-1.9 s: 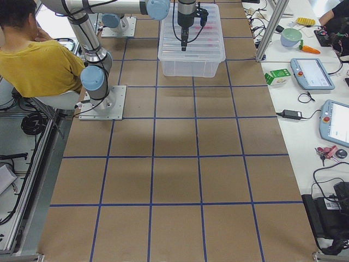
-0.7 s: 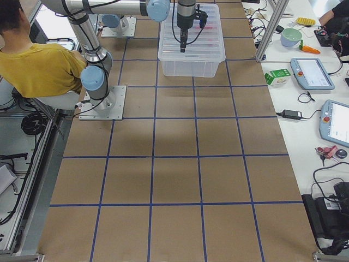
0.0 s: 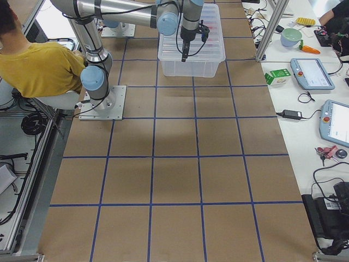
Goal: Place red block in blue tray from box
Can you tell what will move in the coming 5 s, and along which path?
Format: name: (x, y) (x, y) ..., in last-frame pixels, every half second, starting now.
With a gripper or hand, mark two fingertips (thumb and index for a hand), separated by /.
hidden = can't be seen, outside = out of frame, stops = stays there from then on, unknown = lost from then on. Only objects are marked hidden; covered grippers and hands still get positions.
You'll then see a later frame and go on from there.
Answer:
clear plastic box lid: (191, 32) (191, 32) (191, 32) (191, 32) (191, 32) (191, 33) (192, 35) (192, 37) (192, 38) stops
reacher stick with green handle: hidden hidden (34, 22) hidden hidden (4, 20) (14, 28) (24, 35) (23, 29) (18, 20) (15, 14)
hand of person in yellow shirt: outside outside (62, 43)/(62, 39) outside outside (6, 22)/(4, 16) (14, 27)/(12, 21) (22, 32)/(20, 26) (21, 27)/(19, 21) (18, 20)/(15, 14) (17, 15)/(13, 9)
robot's right gripper: (185, 50)/(184, 61) (188, 53)/(187, 64) (188, 55)/(188, 66) (190, 56)/(190, 67) (191, 58)/(191, 69) (191, 59)/(191, 70) (191, 63)/(193, 73) (192, 66)/(193, 77) (192, 67)/(194, 78) stops

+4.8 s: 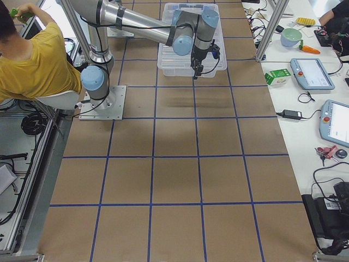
clear plastic box lid: (192, 39) (192, 43) (192, 46) (192, 49) stops
reacher stick with green handle: (15, 14) hidden hidden hidden (7, 28) (8, 22) (9, 17) (10, 18) (9, 23) (6, 24) (2, 24)
hand of person in yellow shirt: (17, 15)/(13, 9) outside outside outside (13, 31)/(10, 24) (14, 25)/(11, 19) (14, 19)/(12, 13) (13, 20)/(10, 14) (11, 24)/(8, 20) outside outside
robot's left gripper: outside outside outside outside outside outside (185, 4)/(184, 12) (185, 10)/(184, 17) (184, 12)/(184, 19) (184, 15)/(183, 22) (184, 17)/(183, 23)
robot's right gripper: (192, 68)/(195, 79) (192, 71)/(196, 82) (192, 76)/(196, 87) (192, 81)/(196, 92) (192, 80)/(197, 91) (194, 68)/(197, 79) (193, 52)/(193, 63) (191, 43)/(191, 54) stops

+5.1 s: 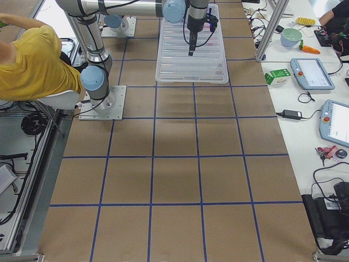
reacher stick with green handle: (2, 24) hidden hidden hidden (6, 19) (10, 19) hidden hidden hidden hidden hidden
hand of person in yellow shirt: outside outside outside outside (6, 22)/(6, 16) (14, 22)/(12, 17) outside outside outside outside outside
robot's left gripper: (184, 17)/(183, 23) (183, 19)/(183, 25) (183, 20)/(183, 26) (182, 21)/(182, 27) (182, 22)/(182, 28) (181, 23)/(181, 29) (182, 26)/(182, 31) (182, 28)/(183, 30) (185, 24)/(185, 26) (185, 11)/(186, 14) outside

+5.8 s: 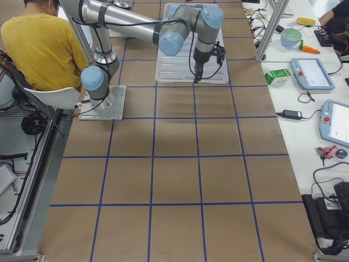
clear plastic box lid: (192, 51) (192, 51) (192, 51) (192, 50) (192, 48) (191, 44) (191, 38) (191, 35) stops
robot's left gripper: outside (189, 3)/(188, 5) (188, 8)/(187, 10) outside/(190, 3) outside outside outside stops
robot's right gripper: (197, 69)/(196, 82) (194, 84)/(194, 98) (191, 86)/(192, 100) (190, 85)/(191, 99) (190, 82)/(191, 95) (191, 76)/(192, 89) (191, 69)/(192, 81) (190, 66)/(191, 77) stops

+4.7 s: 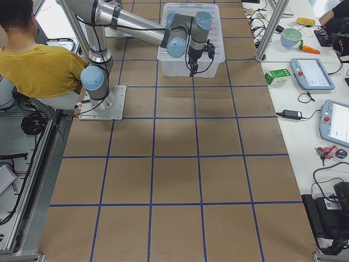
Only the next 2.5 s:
robot's right gripper: (190, 64)/(191, 76) (190, 64)/(192, 75) (192, 61)/(194, 72) (193, 49)/(194, 61) (188, 44)/(188, 55) (188, 41)/(187, 52)

